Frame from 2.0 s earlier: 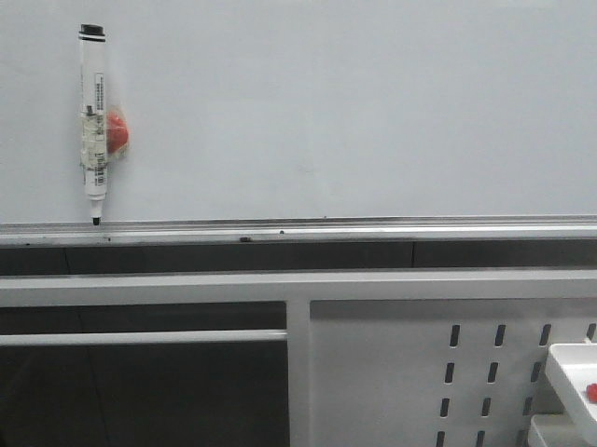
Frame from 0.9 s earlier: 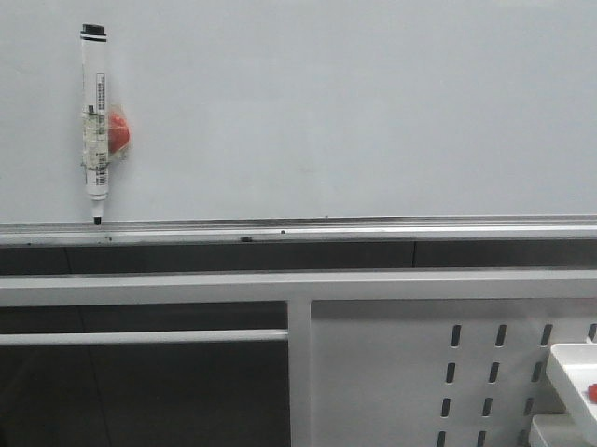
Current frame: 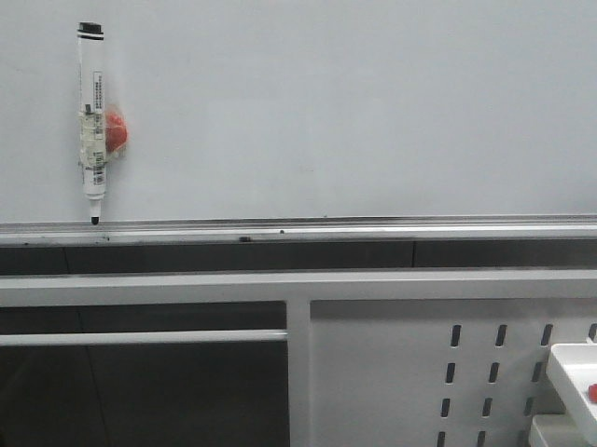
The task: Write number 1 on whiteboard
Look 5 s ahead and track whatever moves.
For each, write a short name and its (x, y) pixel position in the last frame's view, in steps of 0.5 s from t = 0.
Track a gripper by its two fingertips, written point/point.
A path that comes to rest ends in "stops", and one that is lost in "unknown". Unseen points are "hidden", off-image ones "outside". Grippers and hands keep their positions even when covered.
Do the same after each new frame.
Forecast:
left gripper: outside outside outside (28, 134)/(13, 118) (104, 144)/(76, 127) (121, 161)/(91, 142) (111, 153)/(88, 135) (96, 154)/(87, 134) (100, 177)/(88, 156) (127, 196)/(98, 177) (133, 173)/(106, 161)

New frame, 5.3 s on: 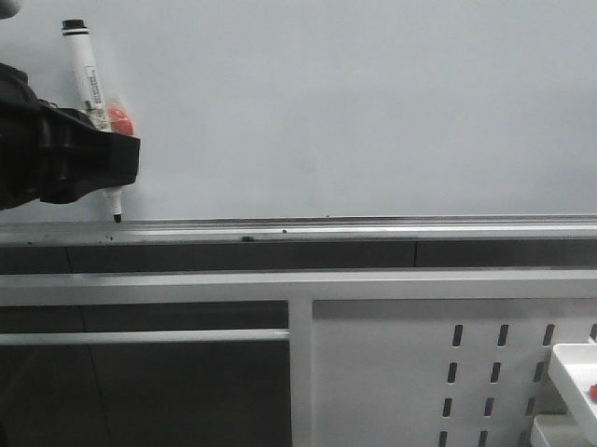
white marker with taped red magnet: (98, 121) (164, 95) (216, 47) (211, 46) (206, 45) (203, 45) (201, 61) (184, 51) (166, 28) hidden (384, 0)
left gripper: (137, 160)/(110, 151) (188, 189)/(157, 166) (209, 180)/(175, 112) (203, 178)/(170, 109) (197, 176)/(165, 106) (193, 175)/(162, 104) (188, 183)/(157, 114) (165, 189)/(134, 98) (145, 188)/(112, 73) outside outside
right gripper: outside outside outside outside outside (160, 27)/(224, 5) (181, 43)/(227, 17) (187, 20)/(218, 12) (177, 0)/(205, 0) outside outside

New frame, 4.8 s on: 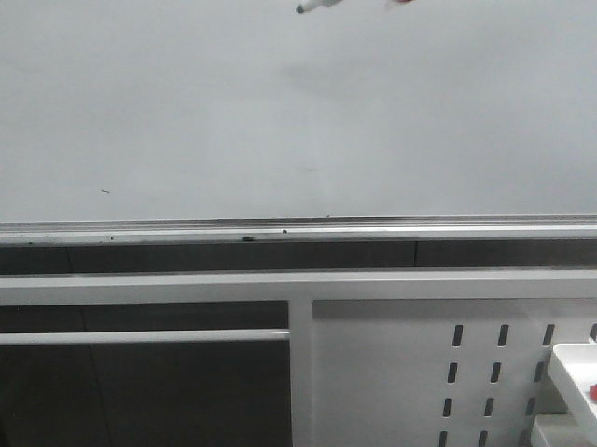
white marker with taped red magnet: (387, 0) (379, 0) (376, 2) (369, 10) (370, 60) (351, 159) (249, 89) (116, 18) (101, 0) stops
left gripper: outside outside outside outside outside outside outside outside (30, 23)/(9, 0) (39, 44)/(14, 4) (51, 70)/(21, 8)
right gripper: outside (401, 0)/(415, 0) (387, 0)/(401, 0) (376, 4)/(391, 2) (373, 51)/(389, 38) (348, 149)/(369, 127) (266, 56)/(291, 41) outside outside outside outside

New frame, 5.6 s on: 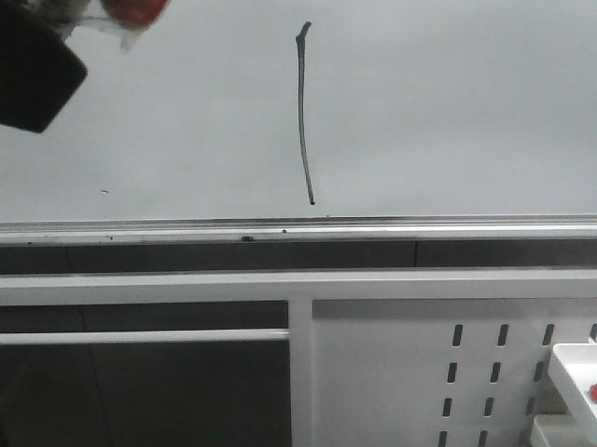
white marker with taped red magnet: (98, 0) (124, 0) (129, 0) (127, 0) (124, 0) (119, 0) (119, 0) (177, 0) (194, 0) (159, 0) (185, 39)
left gripper: (65, 101)/(28, 14) (79, 63)/(43, 3) (85, 29)/(50, 0) (67, 59)/(49, 8) (62, 88)/(50, 15) (91, 86)/(61, 19) (95, 82)/(67, 28) outside outside (179, 33)/(163, 14) (208, 82)/(193, 35)

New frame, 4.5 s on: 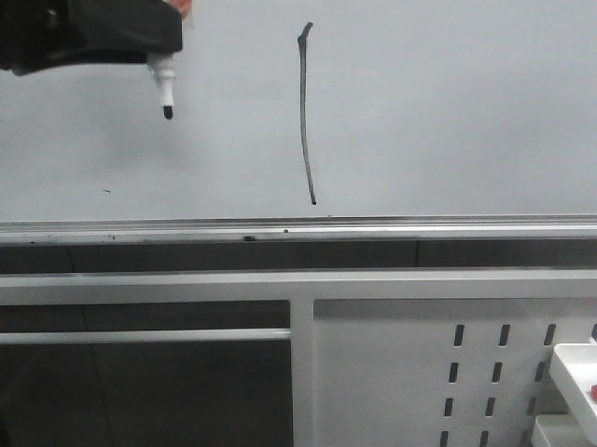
white marker with taped red magnet: (159, 0) (185, 39) (197, 43) (209, 47) stops
left gripper: (179, 33)/(163, 14) (208, 82)/(193, 35) (222, 82)/(216, 35) (235, 82)/(238, 35) (241, 82)/(248, 34) (246, 77)/(250, 29) (255, 61)/(238, 20) (261, 45)/(219, 14) outside outside outside

